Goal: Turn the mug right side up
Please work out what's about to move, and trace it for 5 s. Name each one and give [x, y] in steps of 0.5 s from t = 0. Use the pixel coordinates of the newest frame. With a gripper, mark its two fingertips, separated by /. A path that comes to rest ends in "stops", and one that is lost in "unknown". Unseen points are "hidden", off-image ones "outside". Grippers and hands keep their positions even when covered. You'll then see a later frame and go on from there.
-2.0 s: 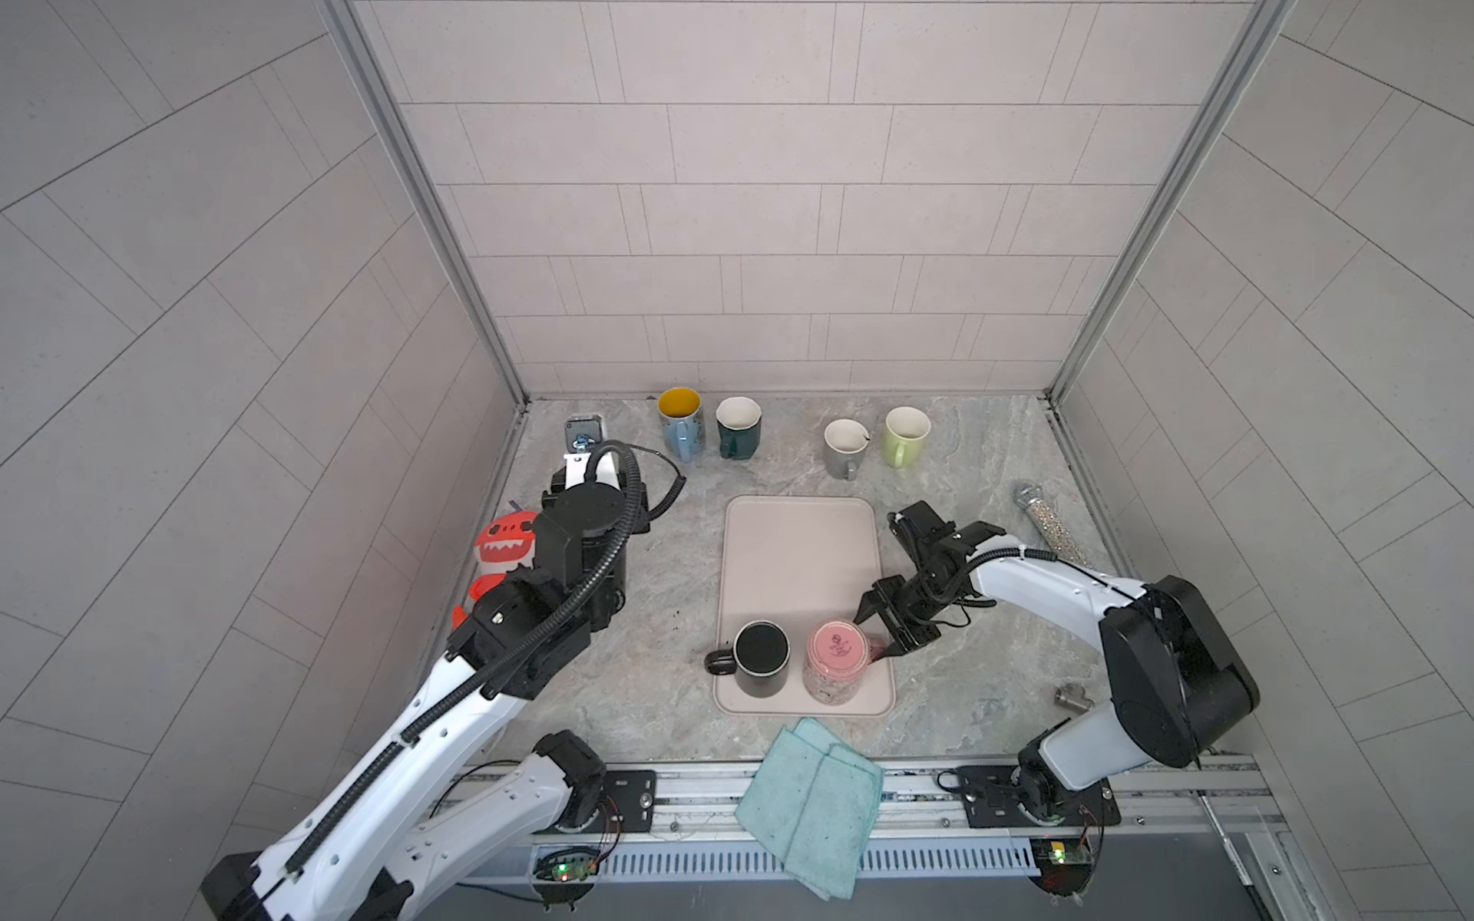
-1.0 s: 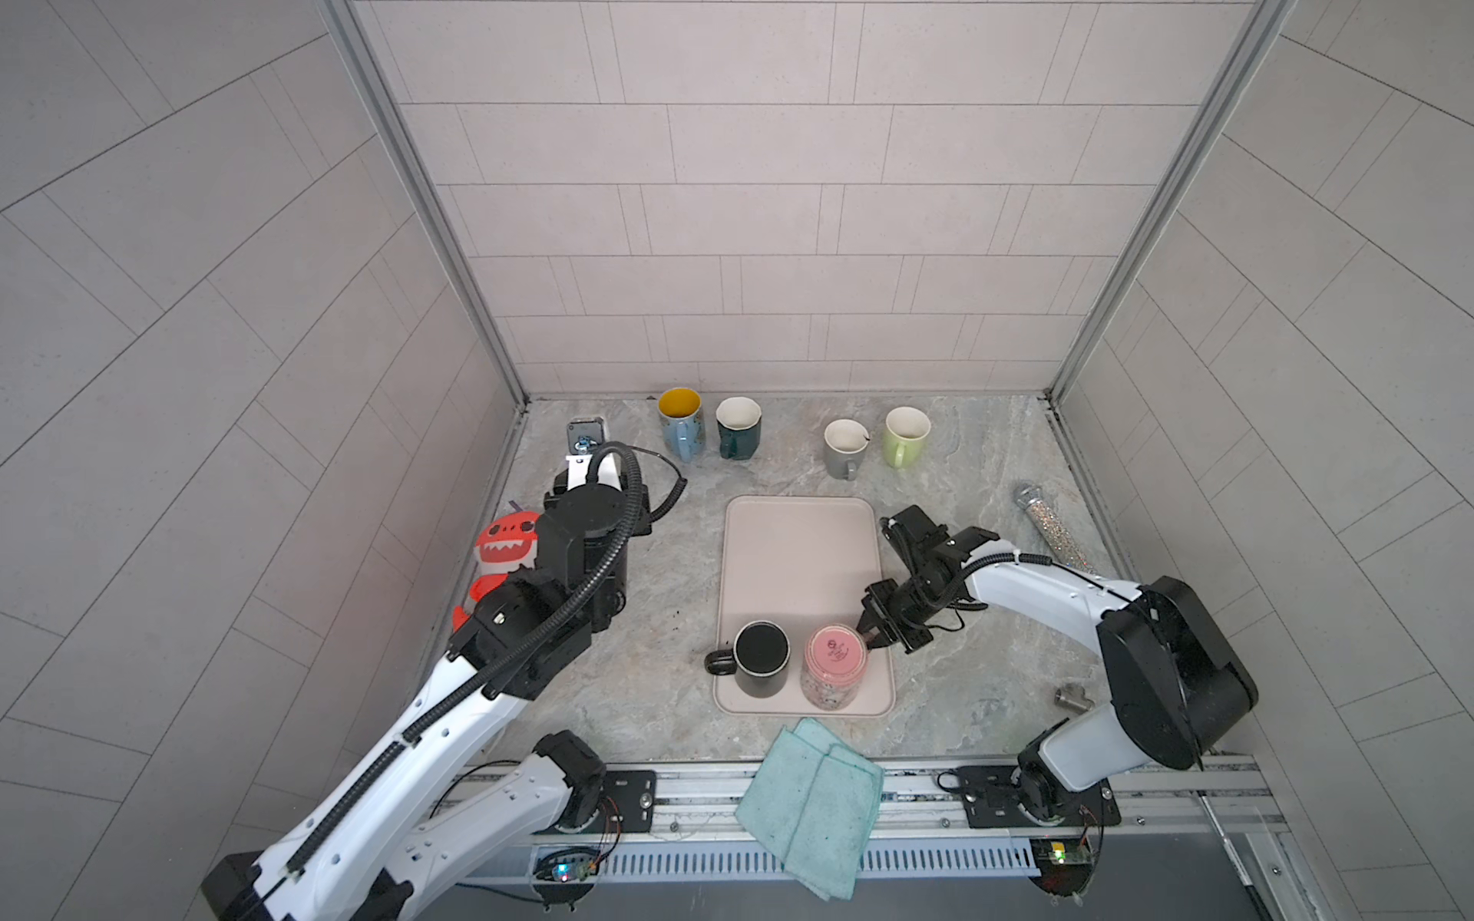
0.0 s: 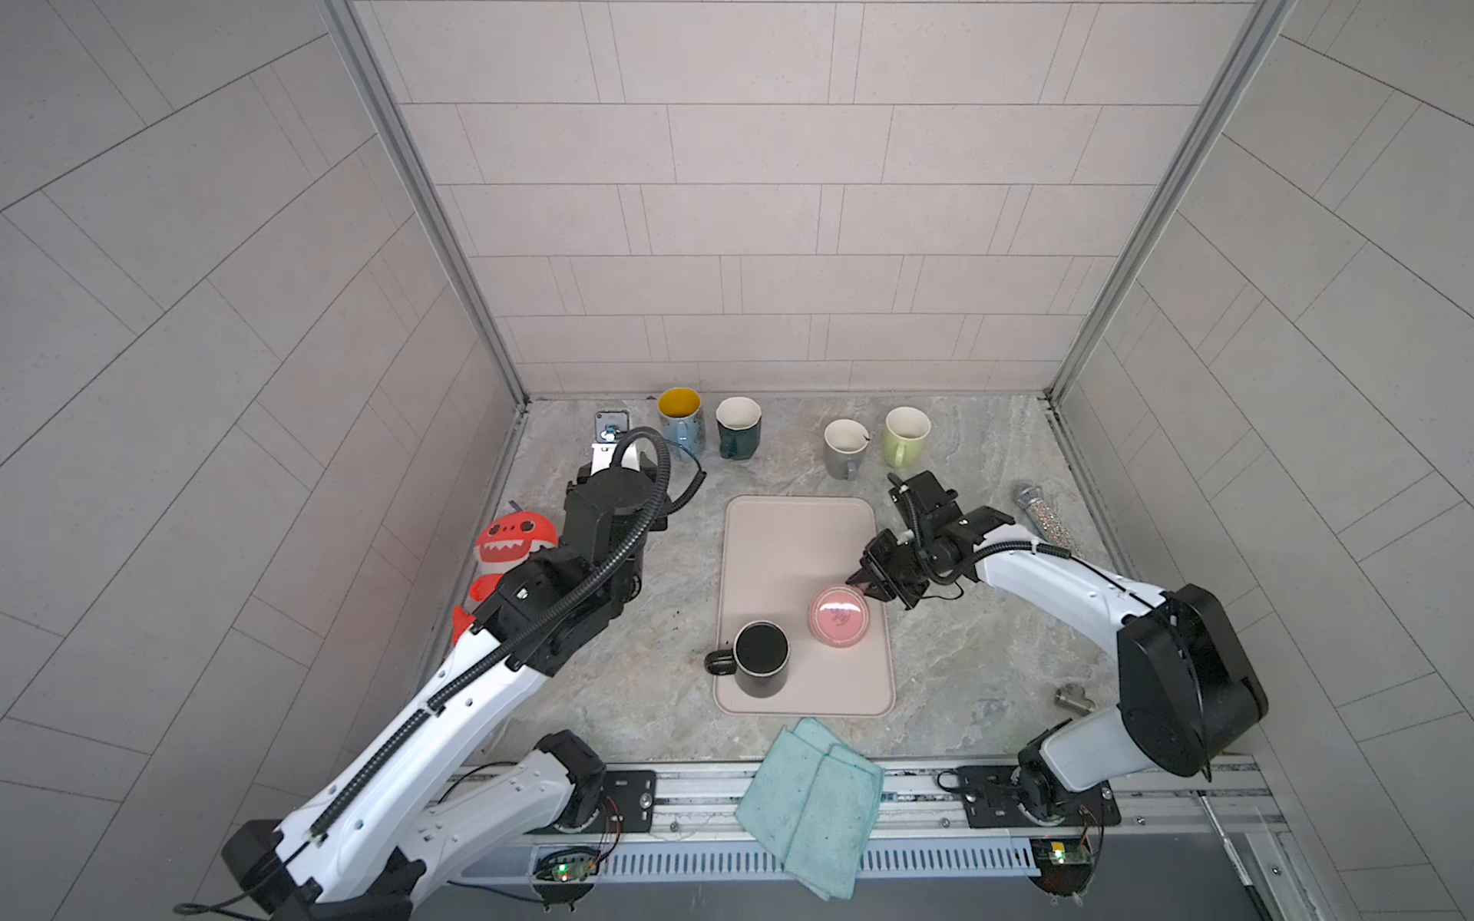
pink patterned mug: [841, 615] [864, 593] [861, 584] [843, 571] [826, 542] [811, 520] [804, 525] [802, 514] [793, 515] stops
left gripper: [606, 481]/[654, 484] [625, 470]/[671, 475] [650, 458]/[686, 470] [683, 447]/[709, 461] [727, 435]/[742, 445] [766, 424]/[772, 432] [781, 421]/[783, 434] [781, 439]/[782, 459] [781, 448]/[778, 475] [781, 454]/[778, 487] [781, 458]/[779, 489]
right gripper: [850, 580]/[859, 589] [851, 554]/[861, 565] [838, 545]/[846, 555] [818, 539]/[824, 549] [801, 524]/[805, 533] [786, 513]/[789, 523] [780, 520]/[783, 529] [777, 509]/[779, 516] [768, 511]/[770, 518] stops

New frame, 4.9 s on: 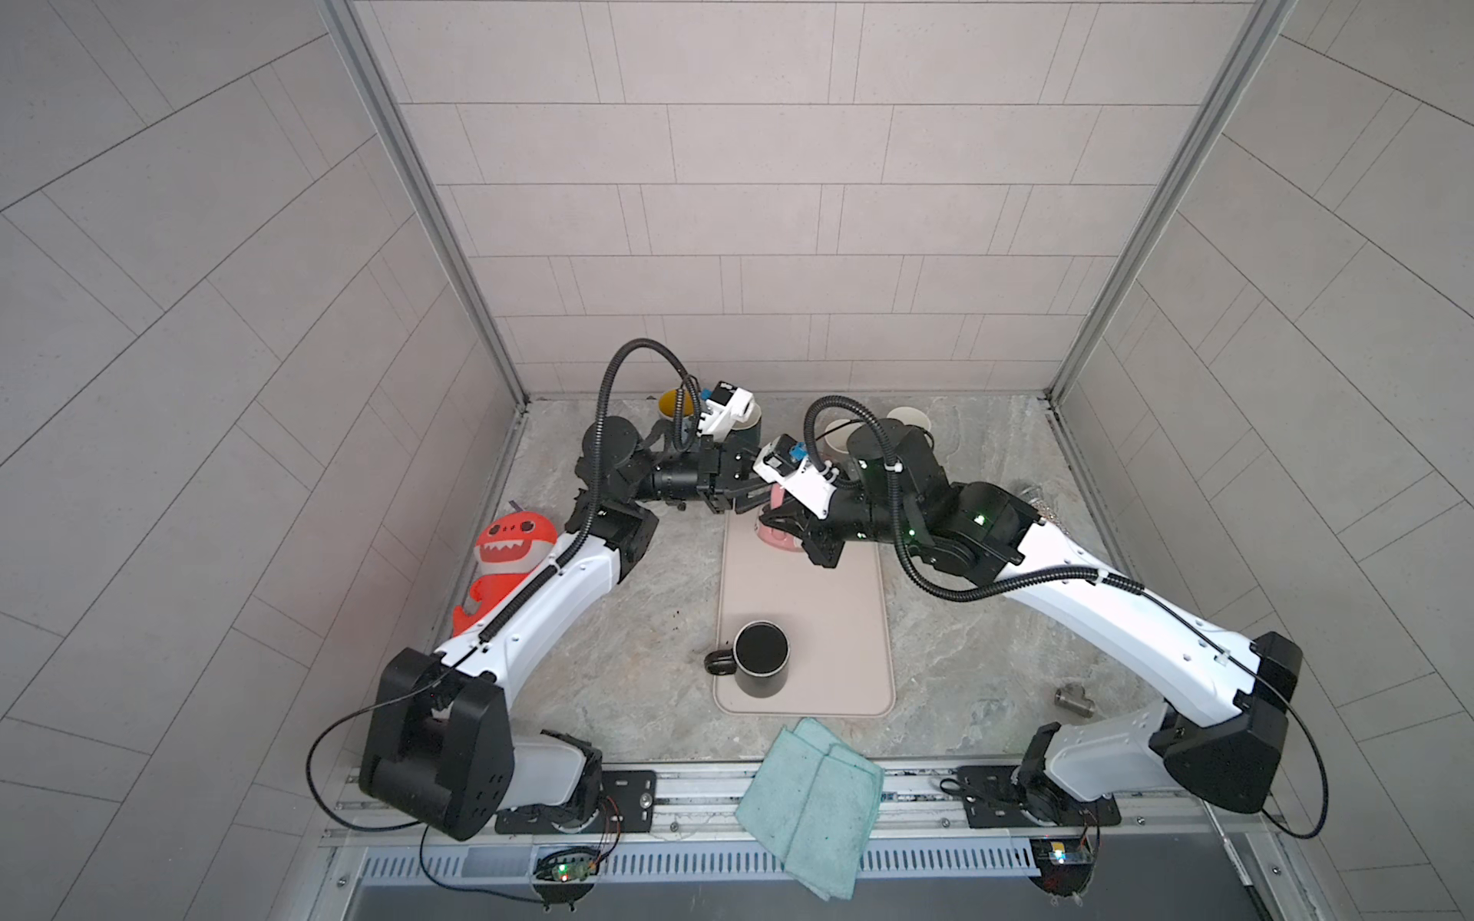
pink patterned mug: [783, 516] [776, 513] [764, 509] [751, 505] [684, 484] [617, 467] hidden [597, 451] stops
left gripper: [781, 456]/[778, 490] [781, 465]/[781, 484] [782, 468]/[782, 482] [783, 471]/[783, 481] [722, 447]/[725, 457] [656, 428]/[666, 437] [633, 428]/[643, 435] stops
right gripper: [760, 513]/[762, 520] [758, 511]/[758, 523] [772, 502]/[765, 522] [787, 492]/[772, 521] [825, 490]/[806, 519] [854, 493]/[834, 518] [864, 493]/[843, 518] stops

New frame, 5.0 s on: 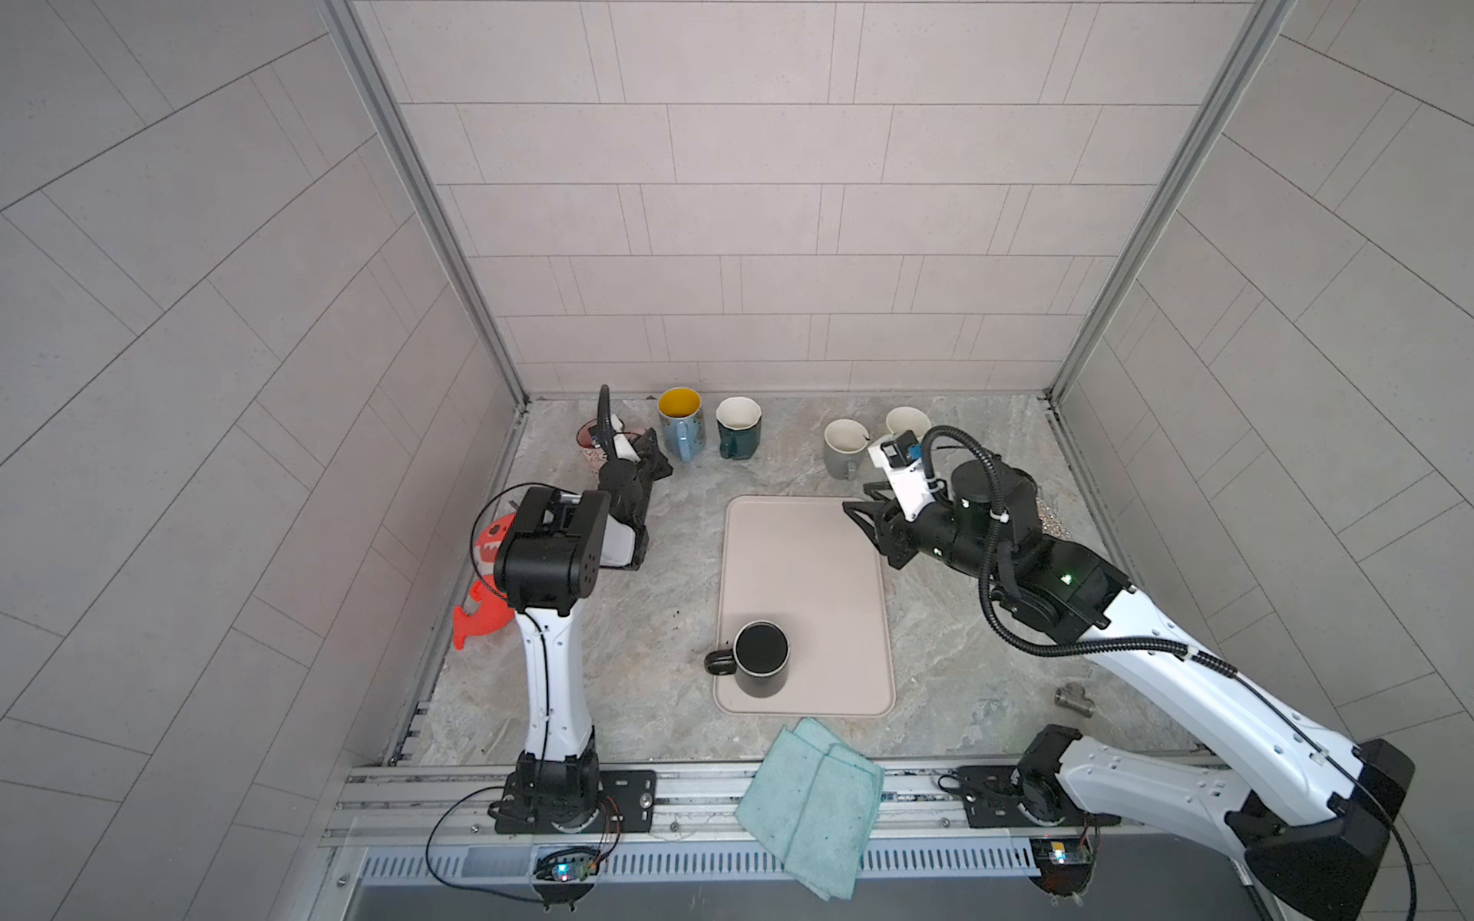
left gripper: [638, 435]/[647, 440] [641, 437]/[650, 441] [646, 438]/[655, 442] [650, 439]/[659, 444] [656, 443]/[667, 447] [654, 445]/[672, 451] [644, 449]/[679, 461] [638, 451]/[678, 462] [636, 452]/[678, 464] [637, 456]/[680, 468] [643, 472]/[680, 486]

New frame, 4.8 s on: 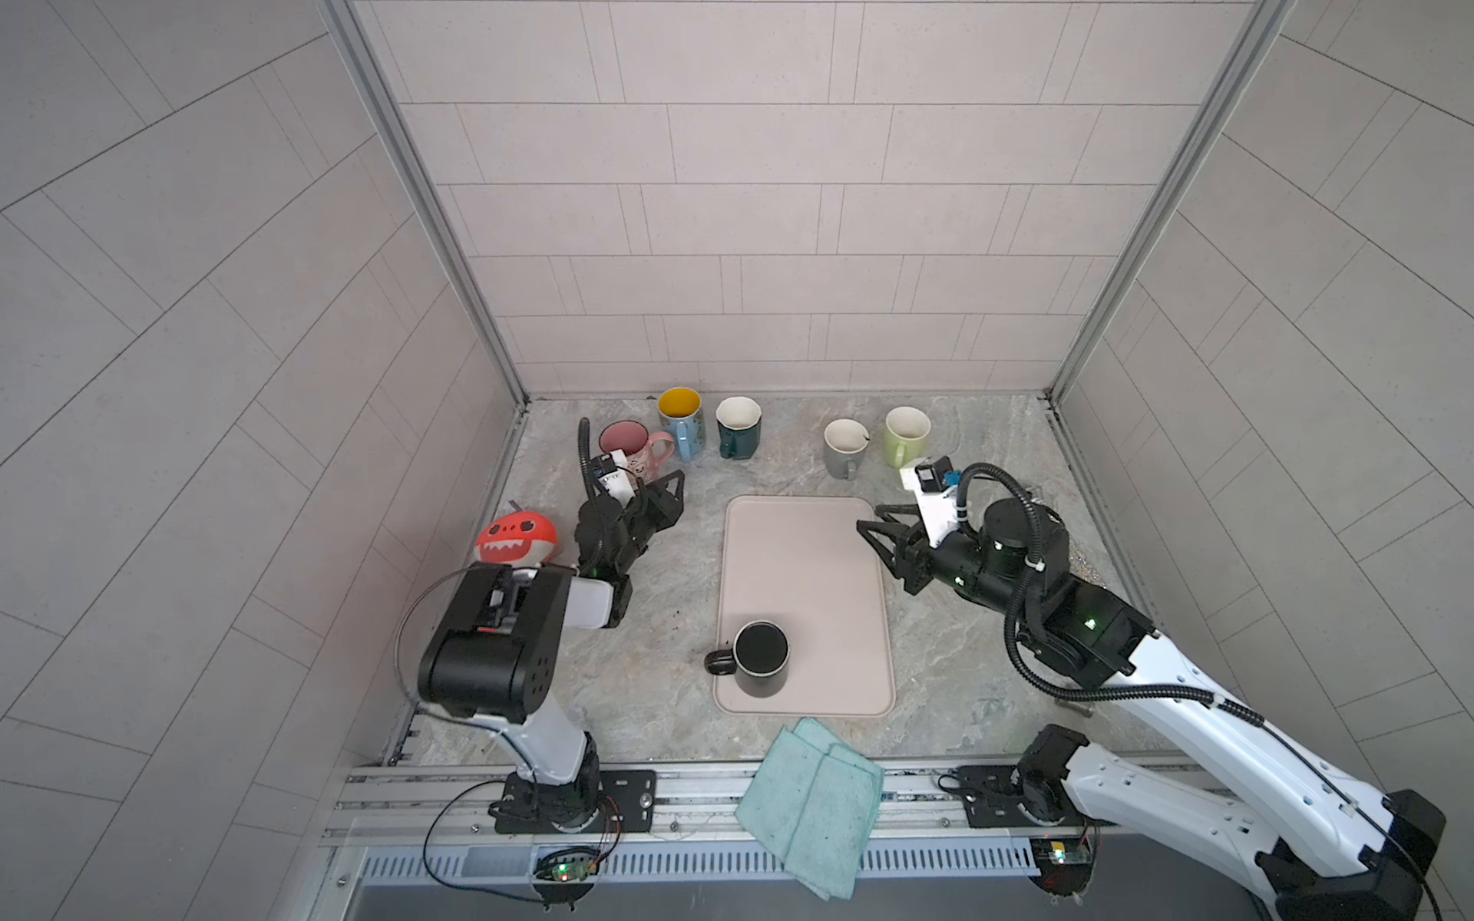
black mug: [758, 659] [758, 659] [758, 659] [758, 659] [758, 659] [758, 659] [759, 657] [764, 662] [773, 622] [778, 544] [769, 481]
left gripper: [638, 460]/[682, 472] [649, 488]/[677, 507] [679, 565]/[676, 587] [696, 622]/[682, 652] [710, 631]/[701, 662] [723, 638]/[719, 670] [731, 647]/[728, 668] [740, 653]/[736, 667] [754, 606]/[748, 615] [767, 523]/[762, 532] [749, 472]/[749, 484]
right gripper: [875, 509]/[857, 525] [862, 512]/[844, 528] [847, 520]/[829, 536] [843, 536]/[827, 553] [848, 539]/[832, 554] [854, 541]/[838, 555] [859, 543]/[843, 556] [864, 543]/[846, 557] [868, 543]/[850, 557] [882, 530]/[861, 541] [829, 507]/[815, 516]

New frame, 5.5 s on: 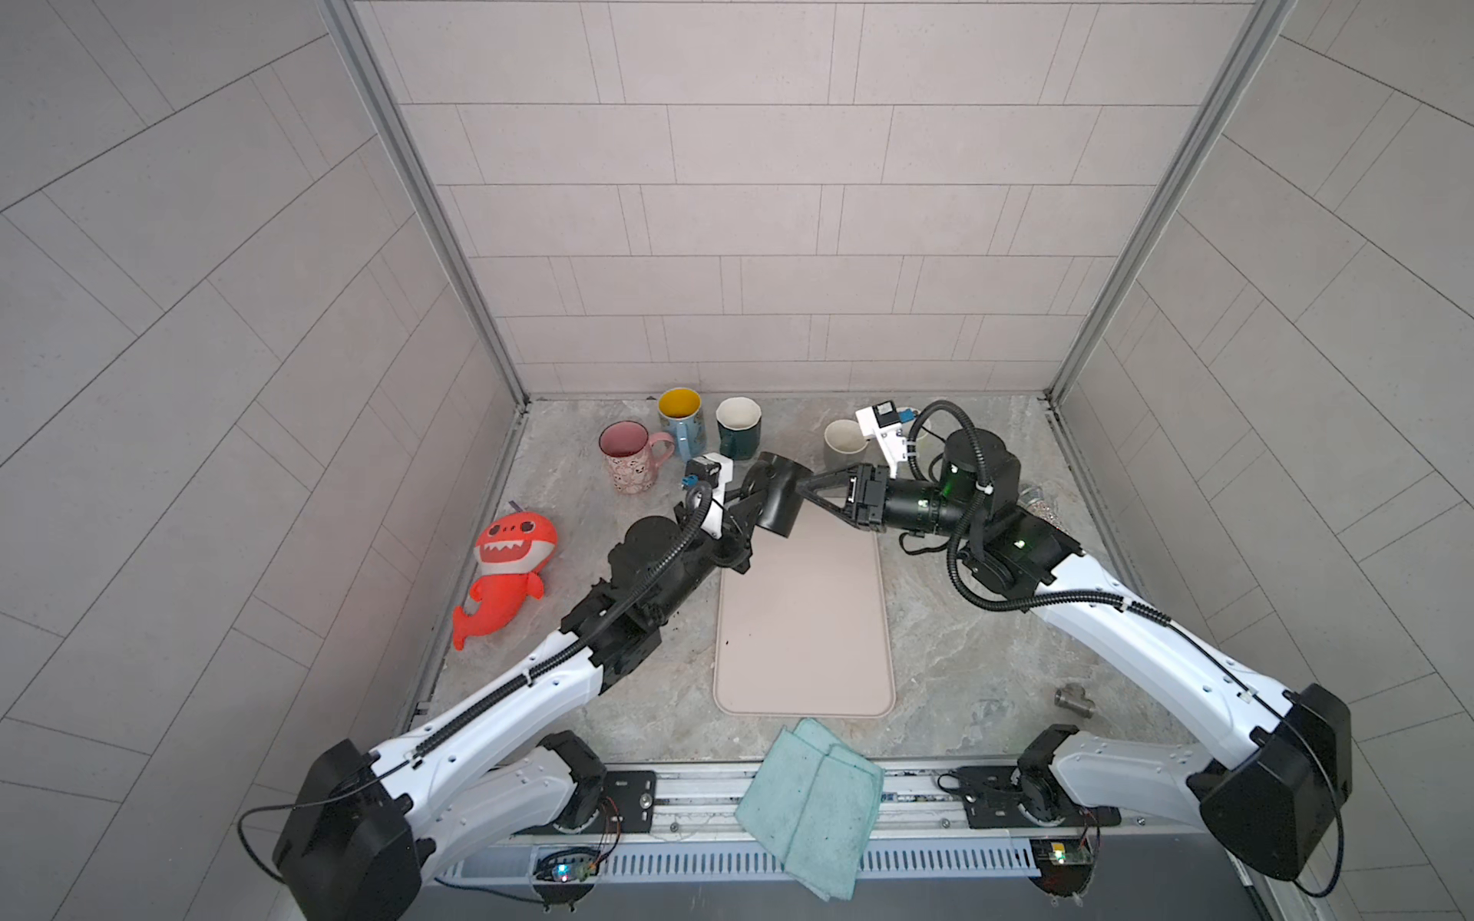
black mug: [774, 495] [785, 477] [791, 477] [795, 477] [793, 480] [803, 485] [865, 490] [926, 494] [952, 486] stops
left gripper: [748, 490]/[758, 497] [767, 484]/[776, 490] [775, 488]/[786, 493] [781, 490]/[792, 495] [774, 485]/[797, 493] [766, 478]/[803, 495] [720, 470]/[766, 486] [691, 471]/[738, 481] [695, 468]/[741, 478] [701, 467]/[747, 478] [711, 467]/[757, 479]
right gripper: [804, 479]/[797, 488] [788, 465]/[785, 477] [792, 462]/[791, 474] [795, 460]/[795, 472] [790, 464]/[790, 475] [793, 466]/[793, 478] [837, 473]/[834, 483] [898, 478]/[892, 488] [928, 466]/[919, 473] [924, 468]/[914, 475] [919, 474]/[910, 481]

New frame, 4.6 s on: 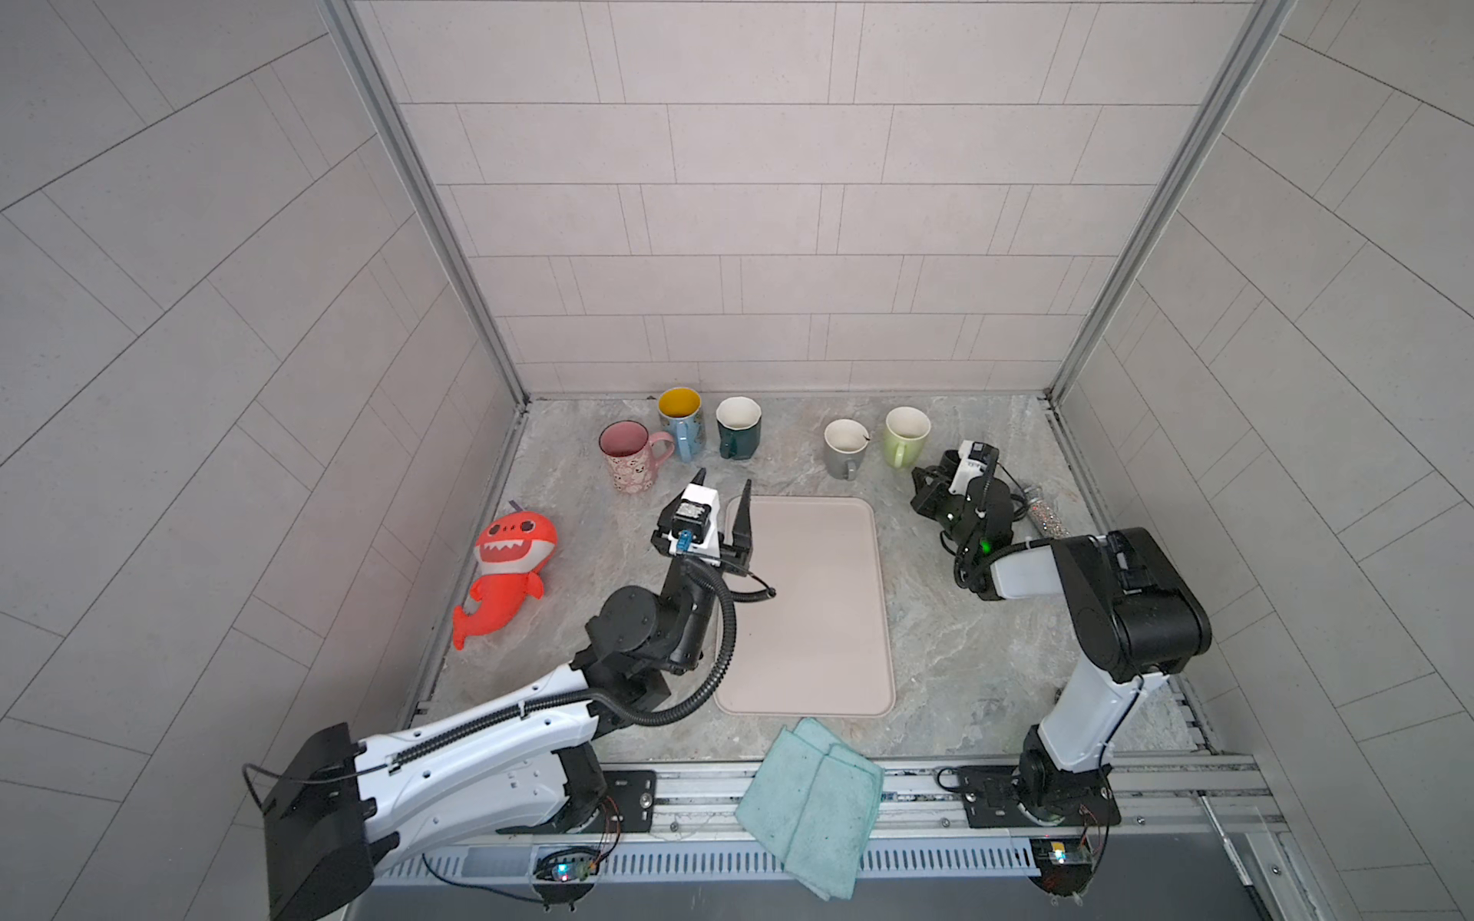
left gripper: [703, 467]/[748, 479] [711, 468]/[757, 480] [708, 473]/[754, 486] [704, 477]/[750, 491] [700, 481]/[746, 495] [648, 494]/[689, 503] [596, 507]/[632, 510] [539, 532]/[571, 530] [579, 495]/[615, 497] [596, 500]/[617, 529] [605, 526]/[626, 559]
right gripper: [921, 470]/[912, 477] [918, 475]/[909, 482] [916, 479]/[903, 486] [915, 486]/[894, 495] [917, 493]/[884, 507] [952, 494]/[926, 517] [987, 496]/[967, 527] [1025, 493]/[1009, 530] [1006, 494]/[993, 528] [984, 493]/[973, 527] [965, 519]/[955, 548]

